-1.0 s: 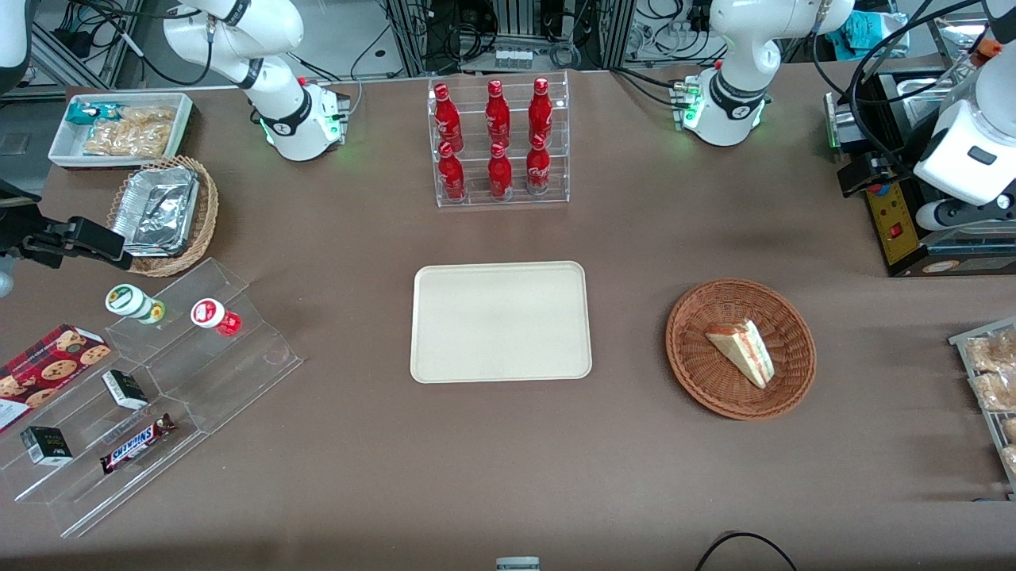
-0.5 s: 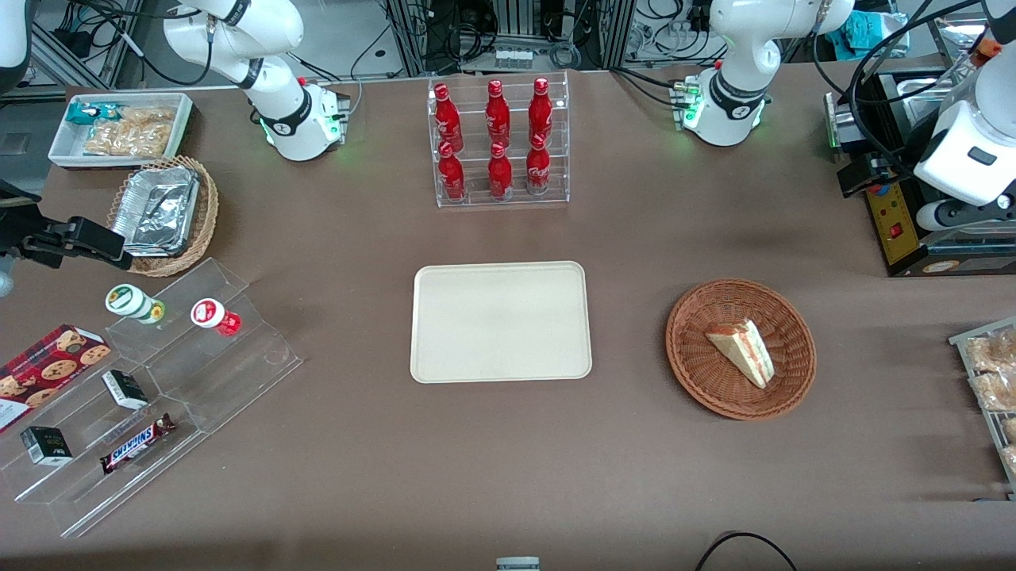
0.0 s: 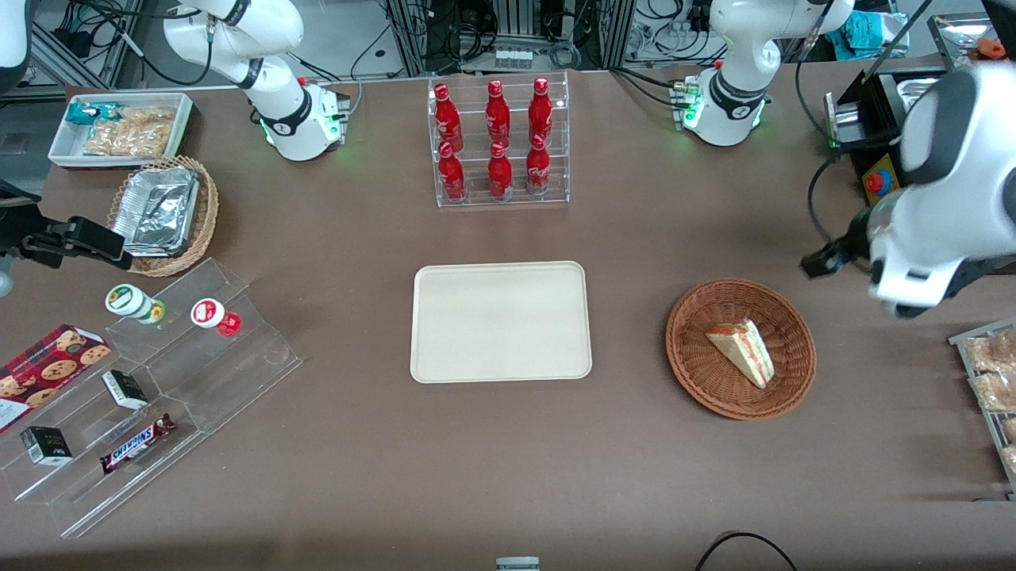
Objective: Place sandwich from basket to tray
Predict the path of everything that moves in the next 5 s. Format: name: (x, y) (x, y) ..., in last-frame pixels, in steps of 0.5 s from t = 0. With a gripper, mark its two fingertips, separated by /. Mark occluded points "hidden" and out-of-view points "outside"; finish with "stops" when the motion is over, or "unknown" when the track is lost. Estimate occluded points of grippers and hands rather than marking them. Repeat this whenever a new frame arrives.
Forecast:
wrapped triangular sandwich: (743, 351) (743, 351) (743, 351) (743, 351) (683, 341) (622, 332) (554, 320) (495, 310) stops
gripper: (810, 261)/(859, 228) (762, 328)/(796, 294) (737, 353)/(766, 320) (728, 346)/(750, 320) (722, 333)/(733, 322) (604, 306)/(614, 301) (514, 298)/(525, 296) (492, 294)/(503, 293) (492, 300)/(504, 300) (488, 296)/(528, 294) (582, 314)/(631, 306)

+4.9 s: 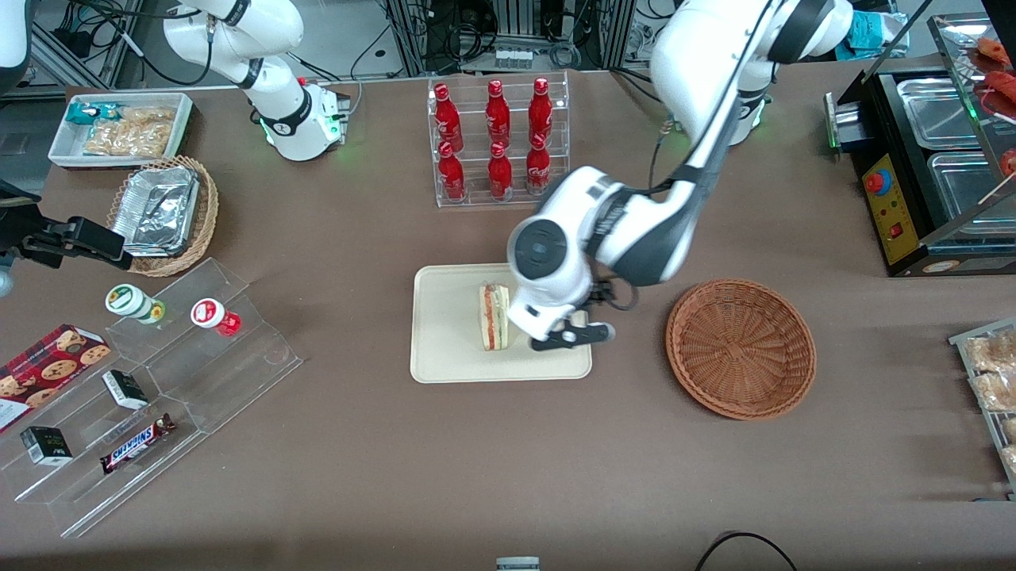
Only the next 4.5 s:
gripper: (551, 310)/(598, 301) (680, 310)/(734, 302) (807, 273)/(867, 267) (811, 264)/(874, 259) (789, 271)/(849, 268) (832, 237)/(894, 233) (826, 175)/(892, 167) (831, 169)/(897, 160) (836, 207)/(903, 199) (842, 202)/(910, 193)

